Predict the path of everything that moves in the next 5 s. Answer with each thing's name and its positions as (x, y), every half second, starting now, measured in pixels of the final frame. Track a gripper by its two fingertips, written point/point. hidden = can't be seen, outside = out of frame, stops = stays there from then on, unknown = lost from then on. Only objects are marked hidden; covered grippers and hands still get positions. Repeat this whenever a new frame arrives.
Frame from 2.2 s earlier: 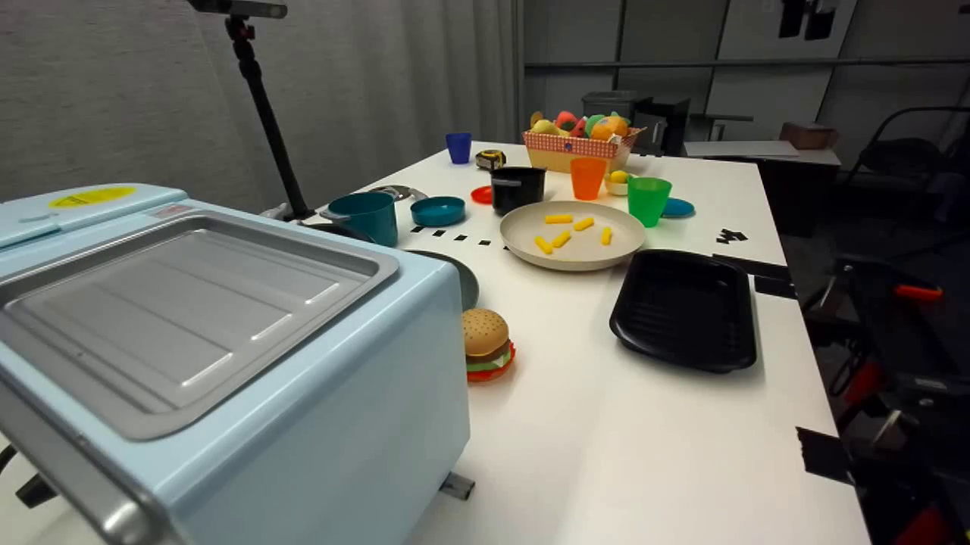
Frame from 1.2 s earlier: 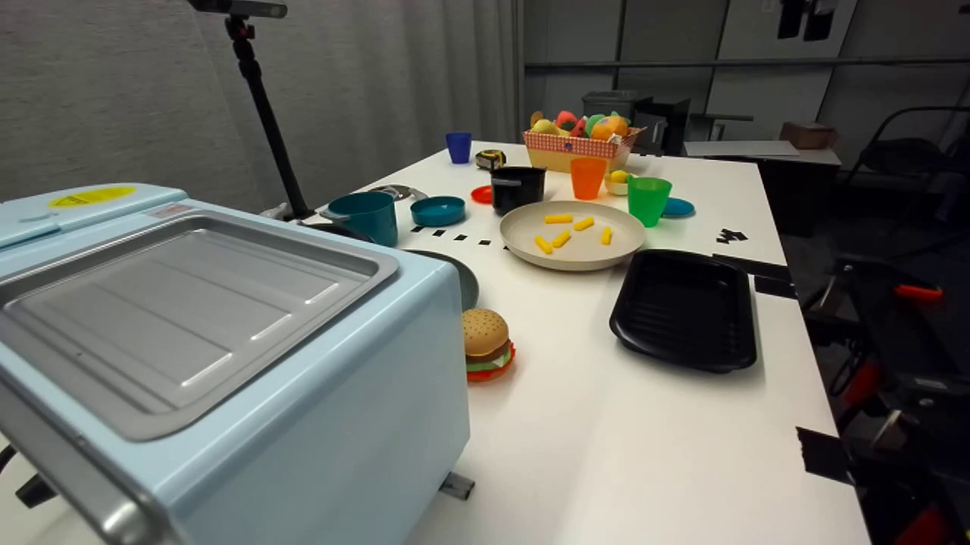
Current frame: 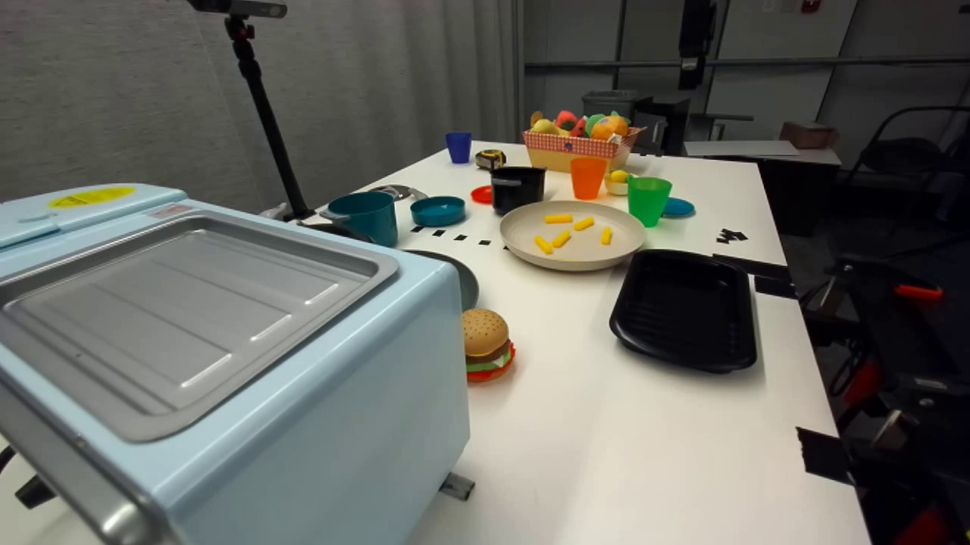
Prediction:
gripper: (695, 84)/(689, 89) (692, 87)/(687, 93) (661, 118)/(644, 125) (619, 142)/(588, 150) (609, 149)/(576, 158) (611, 166)/(574, 177) (597, 194)/(556, 207) (581, 205)/(538, 218) (580, 208)/(537, 221) (579, 222)/(537, 237) (582, 229)/(541, 245)

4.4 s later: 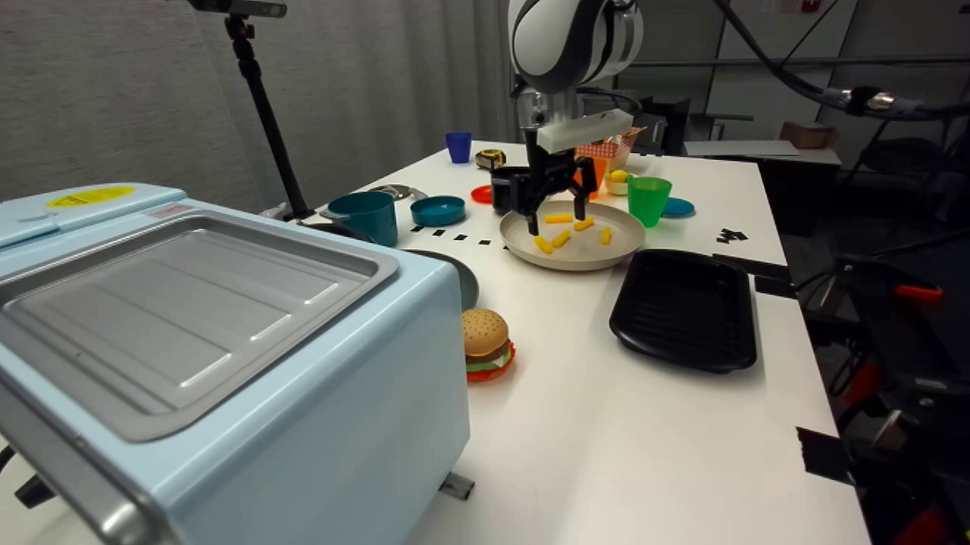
yellow toy fry: (543, 244) (543, 244) (543, 244) (543, 244) (543, 244) (543, 244) (546, 243) (556, 239) stops
gripper: (579, 219)/(537, 234) (581, 227)/(540, 243) (580, 233)/(540, 249) (575, 229)/(535, 245) (574, 231)/(533, 246) (573, 233)/(532, 248) (572, 238)/(534, 251) (566, 243)/(550, 249) (558, 245)/(554, 246) (560, 244)/(555, 246) (576, 240)/(547, 249)

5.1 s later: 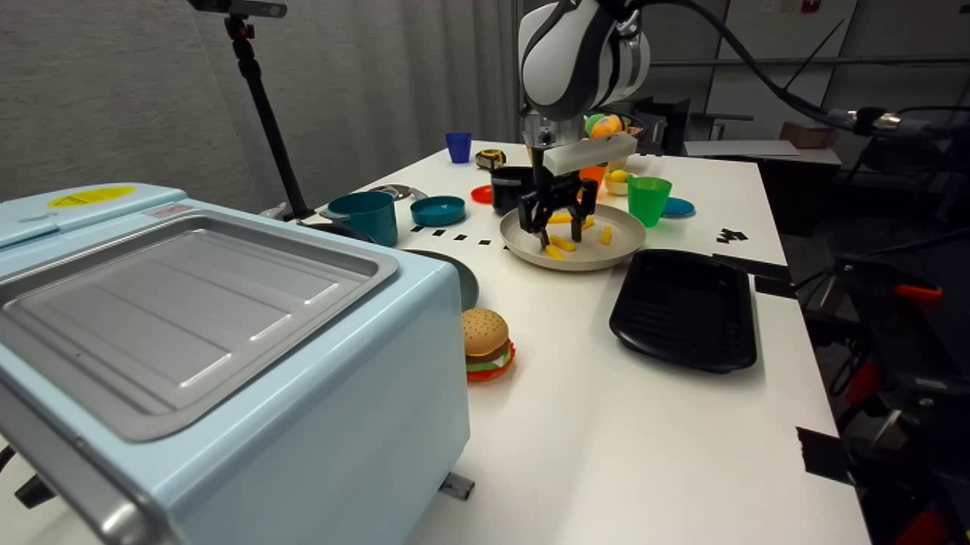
yellow toy fry: (564, 242) (566, 242) (578, 236) (615, 201) (647, 178) (665, 167) (663, 163) (656, 160) hidden hidden hidden
gripper: (576, 240)/(548, 249) (568, 242)/(559, 245) (577, 237)/(571, 239) (614, 201)/(608, 203) (650, 176)/(644, 178) (669, 167)/(663, 169) (663, 161)/(657, 163) (658, 161)/(641, 166) (654, 160)/(615, 171) (631, 169)/(590, 182) (621, 179)/(588, 194)

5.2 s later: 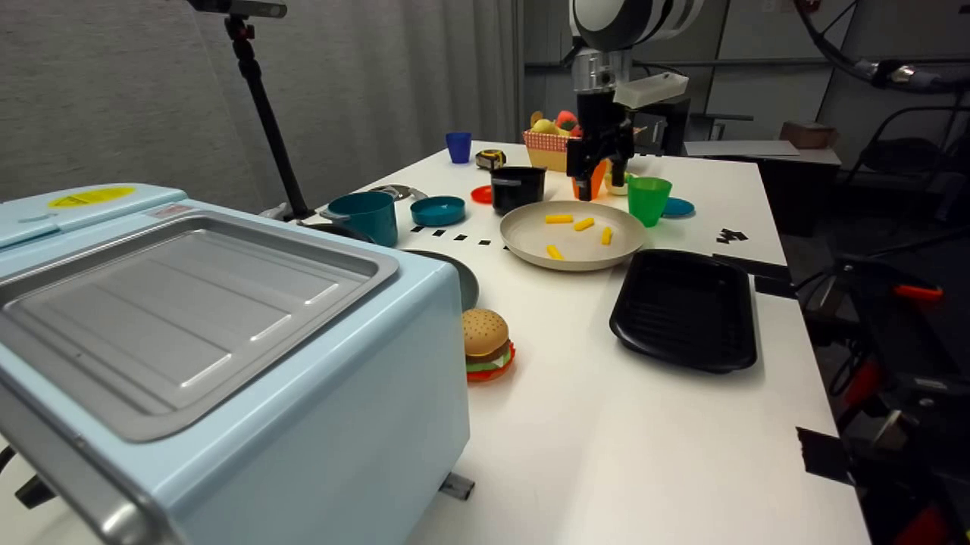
yellow toy fry: (553, 251) (553, 251) (553, 251) (553, 251) (553, 251) (554, 251) (554, 251) (557, 250) (567, 244) (585, 229) (616, 194)
gripper: (617, 186)/(588, 200) (617, 194)/(593, 210) (609, 204)/(588, 221) (601, 213)/(583, 231) (590, 216)/(567, 233) (580, 227)/(553, 244) (573, 240)/(548, 255) (573, 248)/(554, 259) (567, 249)/(563, 252) (580, 229)/(576, 231) (616, 194)/(611, 196)

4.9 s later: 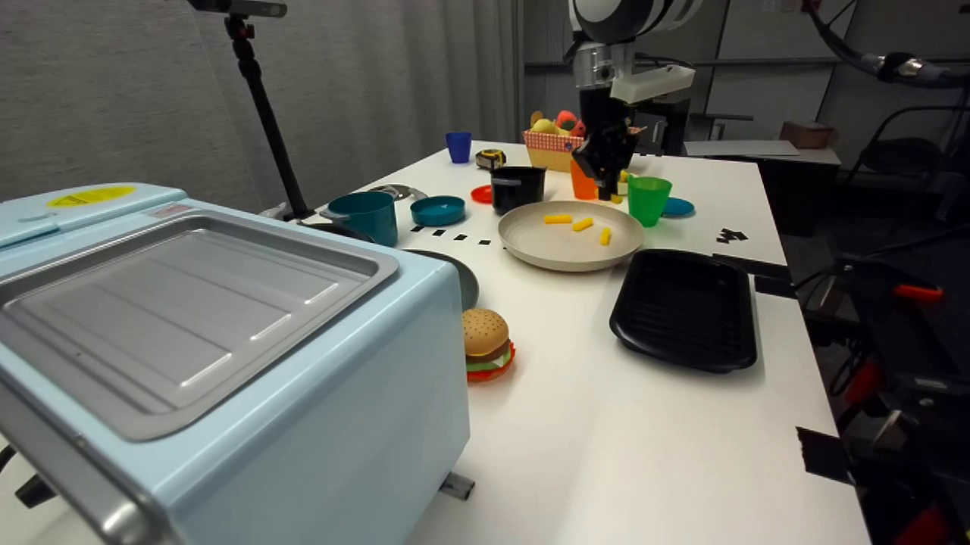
yellow toy fry: (612, 197) (639, 178) (659, 163) hidden hidden hidden hidden hidden hidden hidden hidden
gripper: (611, 198)/(606, 200) (647, 172)/(642, 174) (661, 165)/(655, 167) (668, 159)/(642, 167) (660, 159)/(620, 170) (637, 177)/(590, 184) (615, 196)/(569, 197) (605, 207)/(561, 206) (599, 217)/(557, 213) stops

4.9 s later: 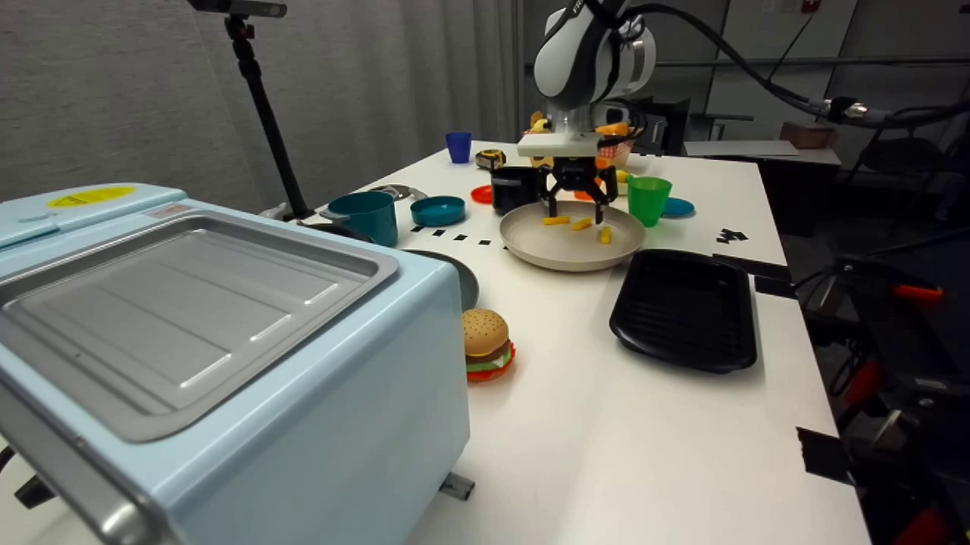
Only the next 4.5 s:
yellow toy fry: (556, 221) (561, 221) (565, 220) (568, 220) (568, 220) (569, 206) (599, 184) (628, 176) (646, 171) hidden
yellow toy fry: (580, 224) (576, 224) (572, 224) (568, 224) (568, 224) (570, 210) (599, 189) (627, 181) (645, 175) hidden
gripper: (599, 222)/(556, 218) (592, 227)/(550, 224) (588, 226)/(554, 224) (579, 224)/(564, 223) (578, 224)/(564, 223) (579, 212)/(564, 211) (608, 191)/(592, 190) (639, 182)/(623, 181) (658, 176)/(642, 176) (666, 170)/(640, 169)

